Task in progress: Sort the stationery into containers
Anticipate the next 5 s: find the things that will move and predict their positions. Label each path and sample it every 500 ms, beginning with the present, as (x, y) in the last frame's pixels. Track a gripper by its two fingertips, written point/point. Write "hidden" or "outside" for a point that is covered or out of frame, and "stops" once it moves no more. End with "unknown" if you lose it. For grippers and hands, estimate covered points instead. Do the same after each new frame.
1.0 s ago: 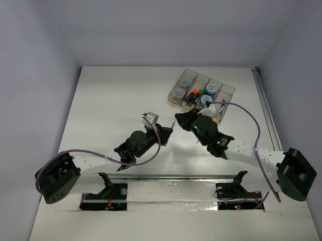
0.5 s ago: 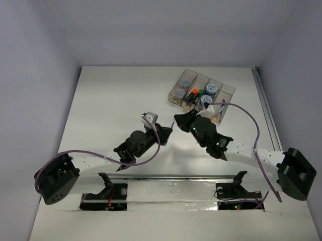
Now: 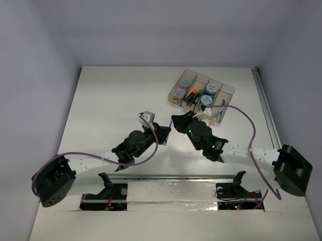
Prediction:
blue pen: (168, 133) (168, 132) (168, 131) (168, 131) (165, 123) (165, 120) (175, 120) hidden (228, 102) hidden hidden
left gripper: (171, 129)/(170, 132) (171, 128)/(170, 131) (171, 127)/(169, 130) (170, 127)/(169, 130) (167, 120)/(166, 123) (167, 118)/(166, 121) (185, 114)/(183, 117) (216, 100)/(214, 103) (232, 97)/(230, 100) (229, 98)/(228, 102) (225, 94)/(228, 101)
right gripper: (172, 116)/(173, 119) (171, 116)/(172, 118) (171, 116)/(172, 119) (171, 117)/(172, 119) (168, 127)/(170, 130) (173, 126)/(176, 135) (206, 117)/(207, 131) (227, 118)/(225, 134) (225, 120)/(225, 136) stops

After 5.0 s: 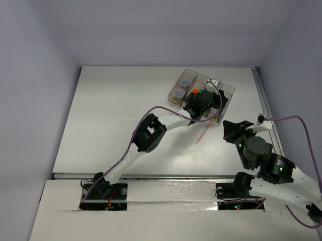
pink pen: (204, 133) (204, 133) (204, 133) (207, 127) (210, 120) (215, 111) (218, 105) (221, 100) hidden (215, 106) (215, 106)
left gripper: (224, 93)/(228, 101) (206, 99)/(209, 103) (202, 131)/(205, 133) (205, 125)/(208, 127) (208, 119)/(210, 121) (213, 111)/(215, 114) (217, 104)/(220, 107) (222, 97)/(224, 100) (221, 94)/(225, 102) (188, 84)/(197, 89) (137, 103)/(149, 104)
right gripper: (223, 121)/(224, 138) (224, 122)/(224, 139) (224, 123)/(224, 140) (226, 121)/(226, 138) (229, 118)/(228, 136) (233, 115)/(232, 135) (232, 116)/(231, 135) (231, 117)/(231, 135) (230, 117)/(231, 135) (232, 113)/(231, 132) (230, 109)/(230, 128)

